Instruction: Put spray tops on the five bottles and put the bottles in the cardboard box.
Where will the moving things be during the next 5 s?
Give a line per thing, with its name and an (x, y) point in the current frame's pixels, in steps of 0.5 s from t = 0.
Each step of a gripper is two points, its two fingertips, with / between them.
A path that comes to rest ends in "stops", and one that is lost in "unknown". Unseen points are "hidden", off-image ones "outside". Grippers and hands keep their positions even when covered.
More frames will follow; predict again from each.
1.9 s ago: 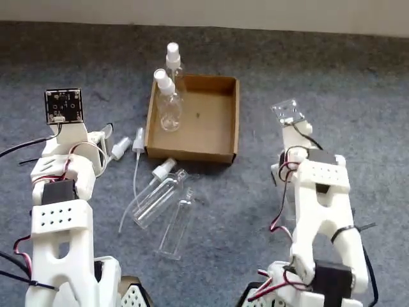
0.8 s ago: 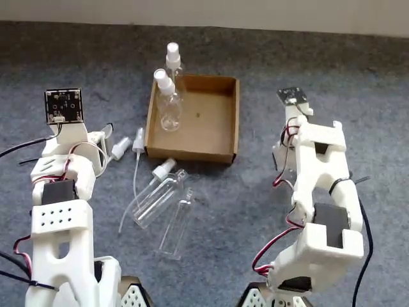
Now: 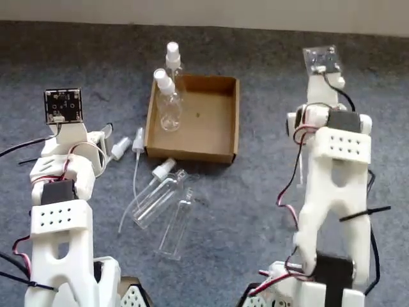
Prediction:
clear plastic bottle: (309, 161) hidden hidden hidden hidden hidden hidden hidden (274, 171) (274, 171) (269, 169)
left gripper: (78, 129)/(111, 125) (81, 140)/(114, 138) (81, 140)/(114, 138) (81, 140)/(114, 138) (81, 140)/(114, 138) (81, 140)/(114, 138) (81, 140)/(114, 138) (81, 137)/(114, 139) (92, 135)/(121, 143) (104, 140)/(127, 150) (100, 141)/(120, 150)
right gripper: (289, 135)/(323, 133) (277, 148)/(313, 144) (288, 158)/(319, 154) (296, 166)/(323, 161) (298, 172)/(322, 167) (299, 178)/(321, 172) (303, 167)/(326, 162) (296, 154)/(322, 150) (264, 161)/(294, 156) (251, 163)/(282, 157) (247, 160)/(278, 154)

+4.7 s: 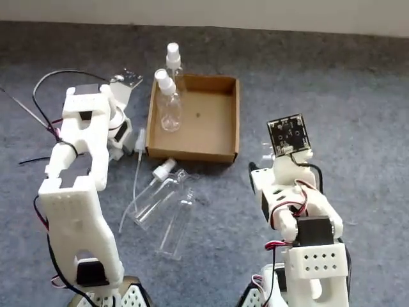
clear plastic bottle: (273, 171) (266, 167) (259, 163) (251, 159) (211, 171) (208, 178) (211, 180) (218, 179) (222, 176) stops
white spray top with tube: (111, 159) hidden hidden hidden (129, 124) (188, 85) (220, 90) (223, 113) (223, 131) (220, 144) (218, 147)
left gripper: (107, 143)/(128, 153) (95, 140)/(115, 148) (82, 136)/(101, 142) (69, 132)/(87, 136) (129, 91)/(152, 96) (189, 52)/(214, 58) (221, 57)/(246, 65) (222, 84)/(244, 91) (219, 105)/(239, 111) (213, 122)/(234, 129) (204, 119)/(226, 125)
right gripper: (251, 163)/(282, 157) (244, 158)/(276, 152) (238, 153)/(269, 147) (231, 148)/(263, 142) (192, 165)/(221, 149) (189, 175)/(216, 156) (192, 179)/(219, 157) (199, 176)/(226, 155) (206, 170)/(234, 151) (206, 171)/(234, 152) (205, 167)/(234, 151)

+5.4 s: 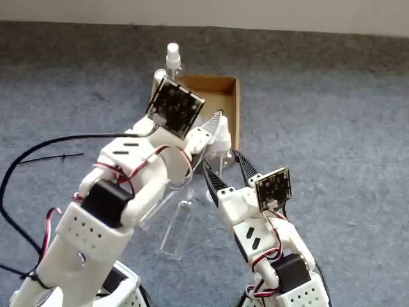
clear plastic bottle: (222, 175) (222, 175) (222, 177) (223, 175) (224, 173) (225, 173) (225, 172) (220, 158) (193, 131) (177, 133) (169, 127)
white spray top with tube: (222, 145) (222, 146) (221, 150) (223, 149) (225, 148) (226, 148) (227, 146) (219, 131) (187, 98) (170, 102) (162, 97)
left gripper: (200, 105)/(222, 111) (201, 109)/(220, 116) (214, 124)/(233, 136) (202, 114)/(220, 126) (202, 113)/(220, 125) (212, 113)/(229, 127) (201, 115)/(221, 129) (141, 124)/(171, 139) (138, 143)/(167, 154) (134, 145)/(169, 161) (132, 144)/(174, 164)
right gripper: (204, 161)/(234, 150) (204, 162)/(235, 151) (204, 168)/(233, 152) (205, 163)/(235, 150) (206, 160)/(236, 149) (206, 161)/(237, 150) (207, 159)/(238, 147) (202, 145)/(233, 132) (174, 122)/(204, 107) (156, 124)/(186, 106) (147, 116)/(177, 98)

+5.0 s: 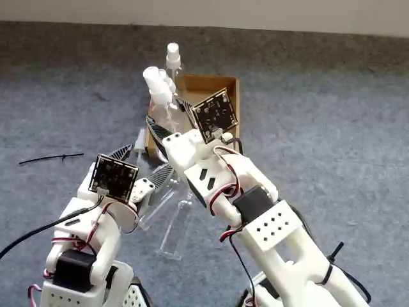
clear plastic bottle: (169, 127) (171, 135) (179, 127) (175, 121) (175, 127) (174, 128) (170, 130) (167, 134) stops
white spray top with tube: (162, 97) (165, 107) (175, 98) (170, 93) (172, 101) (170, 103) (166, 107) (161, 112) (161, 115) (162, 115) (161, 118)
left gripper: (132, 144)/(174, 164) (128, 136)/(169, 159) (121, 136)/(162, 146) (87, 130)/(125, 132) (80, 129)/(118, 129) stops
right gripper: (147, 116)/(177, 98) (150, 126)/(179, 109) (160, 114)/(189, 101) (157, 110)/(185, 99) (158, 116)/(186, 103) (156, 116)/(184, 103) (152, 119)/(179, 105) (147, 123)/(174, 109) (148, 126)/(175, 113) (149, 127)/(175, 115) (148, 130)/(175, 117)

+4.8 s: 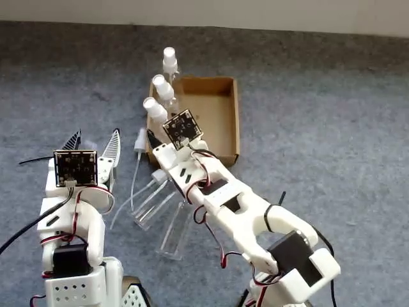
clear plastic bottle: (178, 226) (178, 226) (178, 226) (178, 226) (178, 226) (178, 226) (178, 226) (178, 226) (178, 226) hidden (278, 216)
right gripper: (148, 130)/(174, 117) (149, 130)/(178, 118) (149, 130)/(180, 118) (149, 132)/(186, 117) (150, 134)/(193, 116) (154, 142)/(200, 121) (164, 157)/(206, 135) (167, 193)/(205, 175) (164, 233)/(196, 224) (181, 227)/(203, 225) (238, 217)/(262, 213)

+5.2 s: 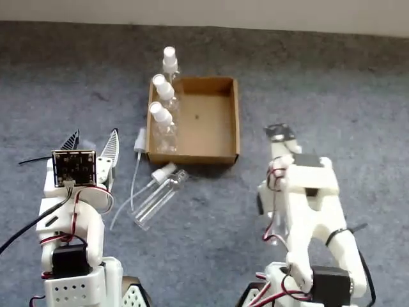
clear plastic bottle: (278, 216) (318, 189) hidden hidden hidden hidden hidden hidden hidden hidden hidden
right gripper: (261, 213)/(286, 209) (303, 181)/(327, 180) (309, 177)/(333, 177) (314, 172)/(337, 172) (320, 175)/(343, 175) (320, 175)/(343, 175) (319, 179)/(341, 179) (319, 178)/(342, 178) (320, 177)/(344, 177) (319, 178)/(345, 177) (318, 182)/(345, 180)

